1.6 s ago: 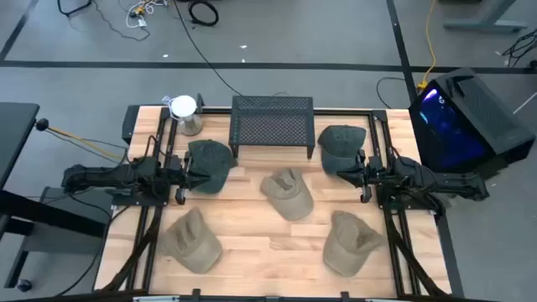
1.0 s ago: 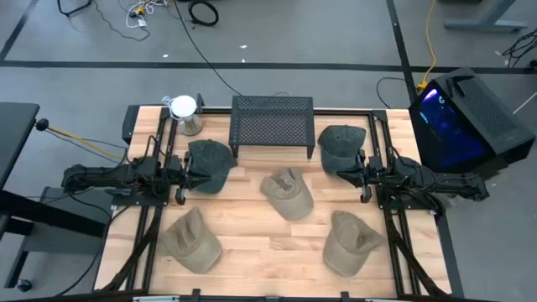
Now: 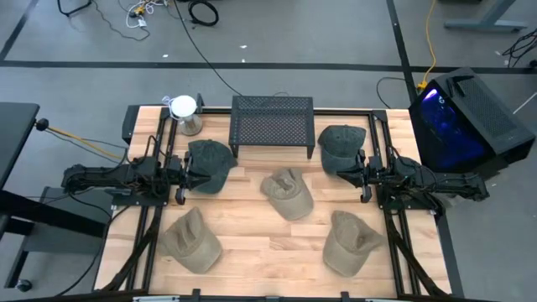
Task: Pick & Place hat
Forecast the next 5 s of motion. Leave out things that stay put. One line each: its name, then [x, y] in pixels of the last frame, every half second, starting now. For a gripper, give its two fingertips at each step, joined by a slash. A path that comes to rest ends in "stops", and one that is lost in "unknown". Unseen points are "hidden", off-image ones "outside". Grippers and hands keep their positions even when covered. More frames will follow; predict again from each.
robot's right gripper: [337, 174]/[337, 172] [337, 174]/[337, 172] [337, 174]/[337, 172] [337, 174]/[337, 172] [337, 174]/[337, 172] [337, 174]/[337, 172] [337, 174]/[337, 172] [338, 173]/[337, 172] [342, 168]/[341, 167] [357, 154]/[357, 152] [372, 143]/[371, 142]

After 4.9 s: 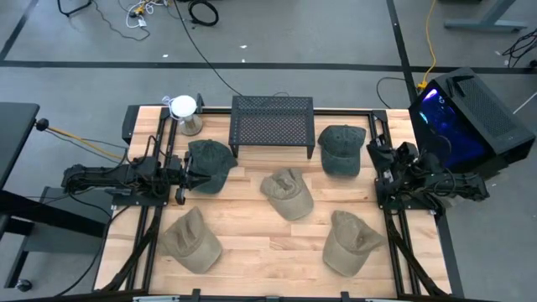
robot's right gripper: [368, 146]/[368, 144] [392, 133]/[392, 131] [412, 114]/[411, 113] [414, 98]/[413, 96] [407, 87]/[406, 85] [375, 102]/[375, 100] [357, 118]/[357, 116] [343, 130]/[343, 128] [334, 139]/[334, 137] [325, 144]/[325, 142] [326, 135]/[327, 133]

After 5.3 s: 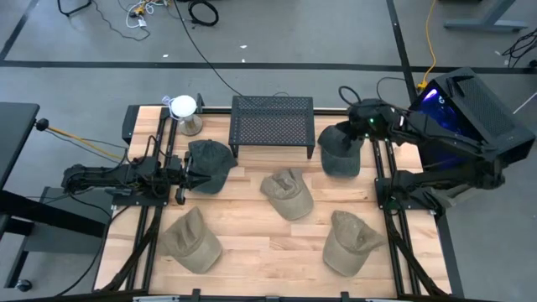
dark green baseball cap: [341, 150] [341, 150] [341, 150] [341, 150] [341, 150] [341, 150] [341, 150] [343, 151] [344, 152] [346, 147] [346, 137]
robot's right gripper: [336, 126]/[337, 125] [345, 131]/[347, 130] [346, 134]/[347, 134] [348, 140]/[355, 141] [341, 137]/[352, 138] [340, 137]/[351, 137] [342, 137]/[348, 137] [344, 137]/[345, 137] [346, 138]/[346, 138] [349, 134]/[349, 134] [354, 127]/[354, 127]

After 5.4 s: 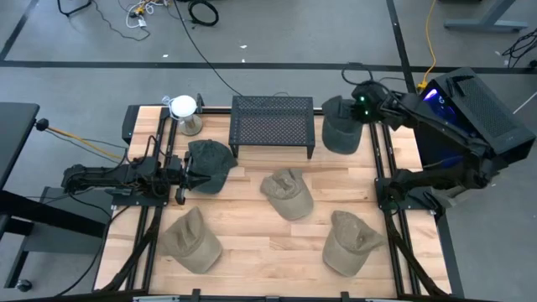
dark green baseball cap: [342, 125] [326, 117] [302, 120] [290, 119] [291, 118] [288, 117] [291, 116] [292, 115] [290, 111] [294, 107] [292, 108]
robot's right gripper: [352, 112]/[352, 112] [335, 102]/[335, 102] [304, 102]/[304, 102] [300, 103]/[300, 103] [294, 102]/[294, 102] [290, 105]/[290, 105] [294, 100]/[294, 100] [292, 98]/[292, 98] [293, 92]/[293, 92] stops

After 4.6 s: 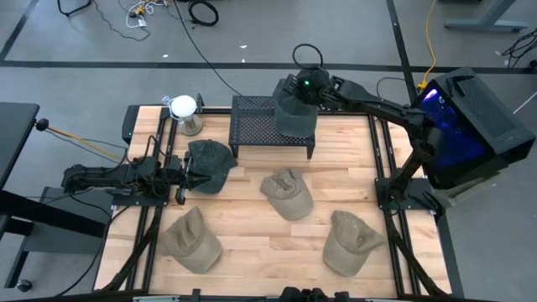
robot's right gripper: [296, 92]/[296, 92] [293, 91]/[293, 91] [292, 91]/[294, 92] [291, 90]/[295, 92] [287, 91]/[292, 90] [277, 111]/[280, 107] [282, 131]/[285, 126] [300, 169]/[301, 163] [313, 208]/[312, 202] [336, 234]/[332, 227] [353, 240]/[343, 231]

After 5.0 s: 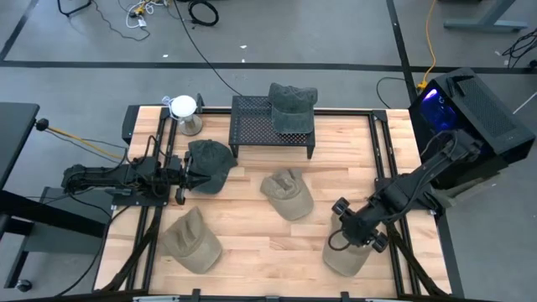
robot's right gripper: [353, 240]/[343, 231] [355, 240]/[345, 230] [358, 239]/[349, 228] [360, 242]/[360, 230] [356, 243]/[361, 233] [353, 245]/[362, 238] [355, 246]/[364, 240] [351, 245]/[360, 239] [349, 247]/[358, 242] [353, 246]/[355, 244] [352, 244]/[352, 244]

